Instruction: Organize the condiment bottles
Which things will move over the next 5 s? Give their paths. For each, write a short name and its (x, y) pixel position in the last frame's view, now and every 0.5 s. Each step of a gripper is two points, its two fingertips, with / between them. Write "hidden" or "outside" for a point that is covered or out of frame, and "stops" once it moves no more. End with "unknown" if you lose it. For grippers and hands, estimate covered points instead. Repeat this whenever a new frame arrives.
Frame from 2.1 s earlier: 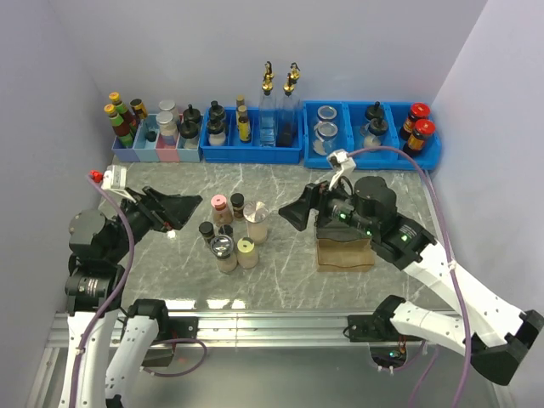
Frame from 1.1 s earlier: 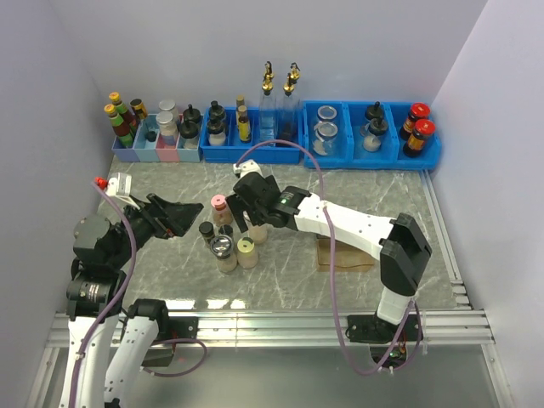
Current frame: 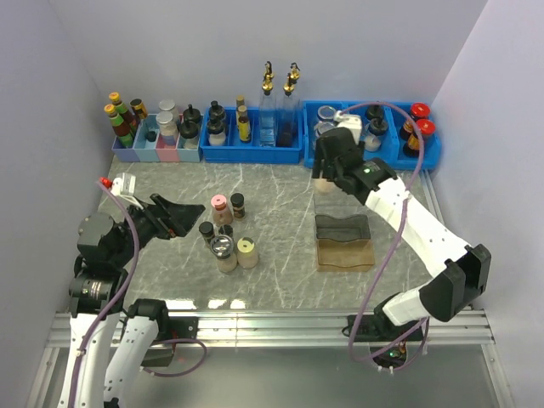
tall silver-lid glass jar: (326, 173) (354, 186) (357, 192) (357, 197) stops
dark-lid glass shaker jar: (224, 254) (224, 254) (224, 254) (224, 254) (224, 254) (224, 254) (224, 254) (224, 255) (226, 251) (252, 216) (324, 190)
robot's left gripper: (182, 205)/(202, 204) (183, 205)/(203, 203) (183, 205)/(203, 203) (183, 206)/(203, 204) (181, 205)/(201, 204) (160, 211)/(183, 199) (149, 215)/(173, 200) stops
robot's right gripper: (319, 167)/(345, 169) (348, 178)/(372, 183) (348, 185)/(371, 189) (347, 190)/(372, 194) (327, 171)/(359, 173) (232, 247)/(254, 225) (213, 255)/(234, 232) (213, 256)/(229, 239) (213, 259)/(227, 243) (258, 197)/(278, 187) (314, 181)/(336, 179)

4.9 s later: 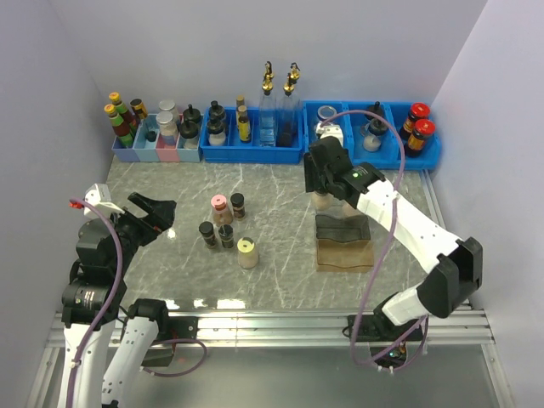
yellow-cap bottle: (247, 253) (247, 253) (247, 253) (247, 253) (247, 253) (247, 253) (252, 250) (285, 233) (343, 223) (356, 225) (355, 227)
robot's right gripper: (311, 181)/(333, 179) (319, 189)/(340, 188) (314, 190)/(335, 189) (313, 183)/(342, 182) (257, 211)/(284, 197) (234, 258)/(257, 238) (239, 250)/(251, 240) (276, 223)/(293, 218) (338, 216)/(356, 217) (352, 218)/(368, 221) (350, 220)/(367, 224)

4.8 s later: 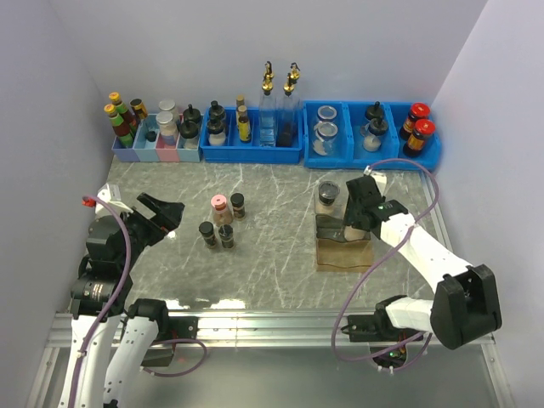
pink-cap bottle: (221, 210) (221, 210) (221, 210) (221, 210) (221, 210) (221, 210) (221, 210) (221, 211) (221, 213) (217, 207) (228, 184)
robot's left gripper: (159, 218)/(181, 202) (158, 218)/(179, 202) (157, 218)/(179, 202) (152, 216)/(173, 200) (151, 218)/(171, 202) (149, 221)/(170, 204) (148, 222)/(169, 204) stops
robot's right gripper: (351, 220)/(367, 223) (346, 215)/(374, 222) (303, 203)/(333, 199) (217, 207)/(242, 191) (200, 204)/(221, 188) (206, 204)/(226, 190) (207, 209)/(226, 196) (211, 213)/(228, 200) (212, 213)/(226, 202) (210, 212)/(222, 202) (216, 179)/(231, 170)

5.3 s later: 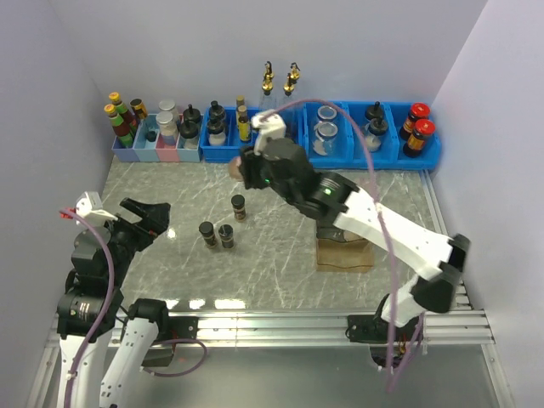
pink-cap bottle: (241, 167) (306, 202) (325, 222) (328, 226) (331, 226) (333, 224) (332, 224) (330, 225) stops
robot's left gripper: (145, 220)/(166, 202) (151, 213)/(173, 198) (156, 213)/(177, 198) (156, 214)/(178, 199) (157, 216)/(178, 200) stops
robot's right gripper: (240, 167)/(258, 160) (312, 203)/(329, 201) (325, 218)/(341, 218) (326, 215)/(342, 216) (329, 213)/(345, 214) (329, 210)/(344, 211) (329, 209)/(344, 210) (326, 218)/(341, 218) (324, 221)/(339, 222) (314, 210)/(341, 210) (251, 209)/(274, 200)

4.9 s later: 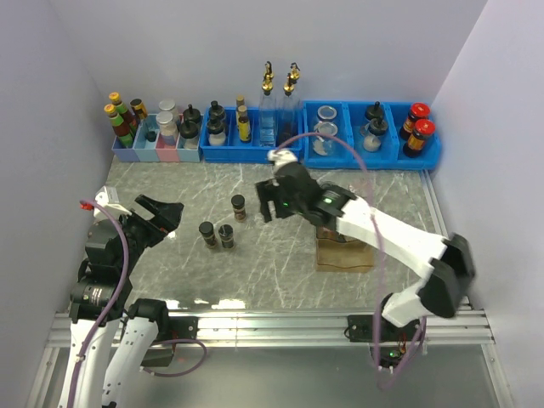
small black-cap brown spice jar: (239, 208) (239, 208) (239, 208) (249, 213) (303, 231) (349, 245) (359, 249) (358, 250) (358, 250) (358, 250) hidden
robot's right gripper: (261, 209)/(285, 200) (229, 204)/(253, 194) (226, 206)/(247, 197) (239, 205)/(251, 201) (292, 204)/(307, 201) (346, 238)/(360, 240) (356, 239)/(370, 244) (351, 233)/(378, 244) (300, 221)/(327, 218) (227, 239)/(250, 221) (210, 239)/(231, 221)

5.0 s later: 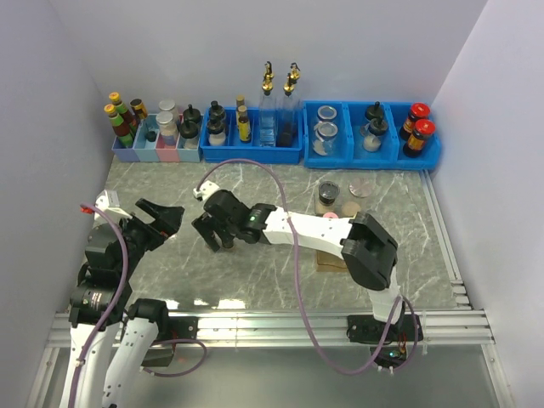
small black-cap dark spice jar: (226, 236) (226, 236) (258, 230) (326, 237) (340, 246) (342, 251) (342, 251) (342, 251) (342, 251) hidden (342, 251)
small black-cap spice jar: (208, 235) (208, 235) (208, 235) (208, 235) (208, 235) (208, 235) (208, 235) (208, 235) (208, 235) (216, 234) (243, 233)
robot's left gripper: (160, 221)/(180, 206) (159, 222)/(180, 206) (159, 222)/(180, 206) (160, 219)/(181, 204) (162, 219)/(183, 204) (162, 218)/(183, 203) (162, 218)/(182, 202) (157, 221)/(178, 204) (149, 225)/(169, 206) stops
robot's right gripper: (210, 239)/(231, 221) (221, 237)/(231, 228) (253, 228)/(265, 221) (326, 232)/(341, 232) (338, 240)/(353, 242) (336, 242)/(351, 243) (321, 229)/(348, 230) (240, 240)/(264, 224) (199, 242)/(220, 223) (195, 233)/(210, 222) (232, 228)/(245, 221)

